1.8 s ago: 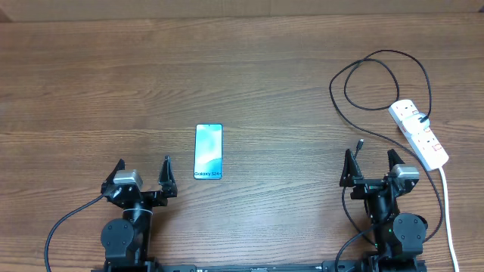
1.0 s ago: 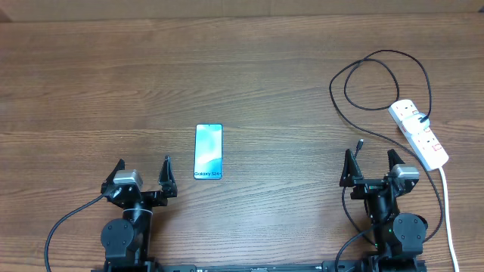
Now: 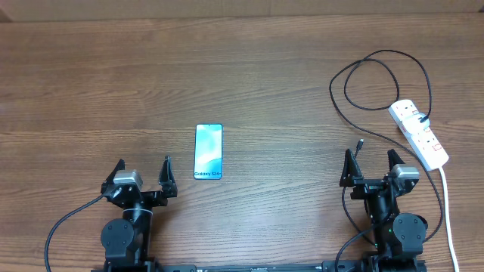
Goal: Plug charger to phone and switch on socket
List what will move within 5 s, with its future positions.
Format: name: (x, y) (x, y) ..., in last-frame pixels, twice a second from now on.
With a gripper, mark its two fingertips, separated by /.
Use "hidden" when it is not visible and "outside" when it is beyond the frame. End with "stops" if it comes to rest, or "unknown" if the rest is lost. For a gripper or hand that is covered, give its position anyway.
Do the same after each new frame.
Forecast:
robot's left gripper: (125, 161)/(165, 158) (129, 161)/(167, 158) (132, 160)/(170, 159) (132, 160)/(170, 159) (120, 159)/(162, 156) (127, 128)/(168, 128) (162, 115)/(202, 116) (182, 137)/(220, 137) (186, 147)/(221, 146) (188, 156)/(221, 154) (192, 156)/(218, 153)

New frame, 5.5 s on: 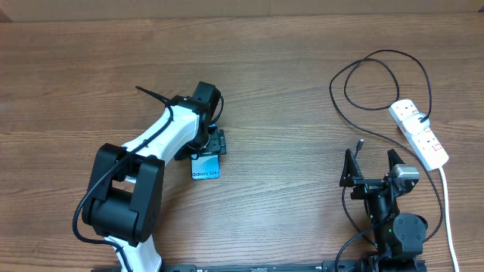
Galaxy S24+ phone: (205, 152) (206, 151) (208, 151) (209, 150) (208, 150) (205, 149) (215, 145) (228, 146) (236, 148) (243, 151) (246, 152)
robot's left gripper: (188, 155)/(218, 152) (187, 153)/(220, 148) (187, 154)/(221, 150) (196, 153)/(218, 151) (196, 152)/(218, 151) (193, 151)/(215, 150) (201, 147)/(223, 145) (218, 149)/(240, 143) (232, 158)/(253, 148) (237, 158)/(257, 147) (238, 156)/(258, 145)

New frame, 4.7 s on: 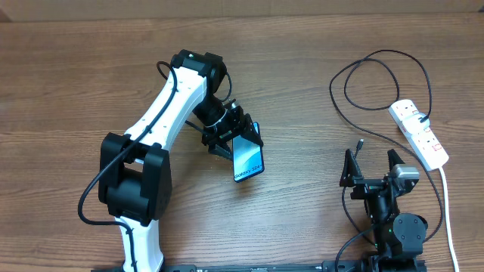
Galaxy S24+ phone: (246, 152) (246, 152) (249, 136) (230, 125) (213, 112) (213, 109) (230, 99) (230, 95) (230, 92) (235, 90) (252, 91)
robot's left gripper: (237, 157)/(258, 146) (238, 156)/(258, 145) (240, 139)/(259, 130) (220, 127)/(240, 121) (201, 116)/(224, 109) (201, 112)/(224, 106) (219, 103)/(240, 95) (219, 103)/(240, 95) (219, 103)/(240, 93) (225, 92)/(245, 78) (243, 95)/(263, 82)
robot's right gripper: (350, 151)/(389, 151) (350, 151)/(389, 151) (350, 151)/(389, 151) (350, 151)/(389, 151) (350, 151)/(389, 151) (322, 166)/(342, 158) (309, 176)/(326, 168) (301, 188)/(327, 186) (265, 157)/(288, 148) (253, 123)/(264, 118) (254, 95)/(266, 95)

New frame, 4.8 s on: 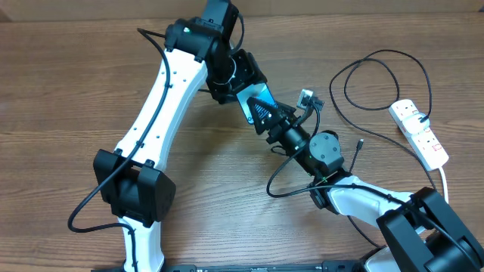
Galaxy S24+ phone: (250, 92) (256, 89) (260, 90) (262, 98) (256, 115) (239, 127) (233, 133) (228, 139) (233, 143) (231, 143) (229, 141)
robot's left gripper: (240, 95)/(260, 82) (248, 93)/(267, 78) (255, 96)/(275, 82) (254, 96)/(274, 83) (218, 100)/(252, 81) (142, 116)/(188, 100) (131, 177)/(169, 154) (196, 167)/(217, 142) (220, 151)/(226, 140) (221, 151)/(225, 140) (223, 144)/(224, 140)
robot's right gripper: (252, 99)/(265, 98) (258, 95)/(268, 96) (262, 95)/(266, 95) (264, 97)/(264, 97) (260, 119)/(260, 119) (237, 127)/(237, 128) (234, 140)/(234, 140) stops

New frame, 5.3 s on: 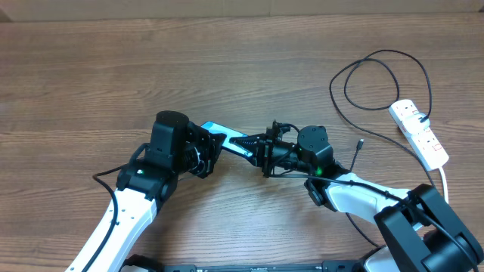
Galaxy S24+ phone: (230, 141) (230, 141) (230, 141) (230, 141) (219, 139) (209, 137) (217, 148) (231, 148) (240, 148) stops
robot's left gripper: (223, 141)/(223, 140) (223, 139)/(223, 138) (223, 139)/(223, 138) (222, 139)/(222, 139) (219, 138)/(219, 138) (205, 134)/(205, 134) (214, 143)/(214, 143) (228, 143)/(228, 143) (238, 142)/(238, 142) stops
robot's right gripper: (232, 142)/(232, 142) (232, 141)/(232, 141) (232, 141)/(232, 141) (232, 141)/(232, 143) (231, 142)/(231, 149) (233, 139)/(234, 162) (243, 142)/(265, 150) (285, 129)/(318, 140) (329, 127)/(363, 142) (343, 140)/(368, 151) (349, 145)/(355, 148)

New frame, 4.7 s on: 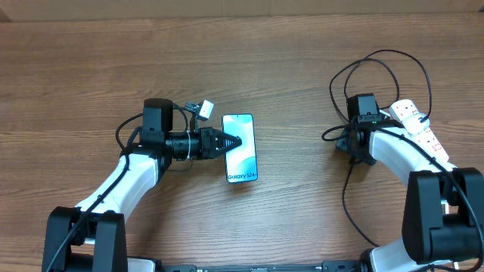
Galaxy S24+ phone: (240, 148) (240, 148) (240, 148) (240, 148) (239, 147) (238, 142) (237, 138) (234, 129) (223, 107) (219, 97) (222, 98)
black charger cable plug: hidden hidden hidden hidden hidden hidden hidden (284, 159) (261, 154) (245, 145) (243, 140)
robot's left gripper: (239, 143)/(239, 143) (239, 143)/(239, 143) (239, 143)/(239, 143) (239, 143)/(239, 143) (238, 142)/(238, 142) (237, 138)/(237, 138) (234, 133)/(234, 133) (234, 130)/(234, 130) (214, 98)/(214, 98) (216, 93)/(216, 93) (222, 94)/(222, 94)
robot's right gripper: (348, 144)/(366, 152) (341, 144)/(345, 146) (317, 148)/(321, 149) (313, 147)/(322, 150) (312, 154)/(328, 158) (319, 156)/(329, 157) (321, 155)/(323, 155) (298, 164)/(299, 164) (265, 158)/(265, 158) (247, 153)/(247, 153) (245, 147)/(245, 147)

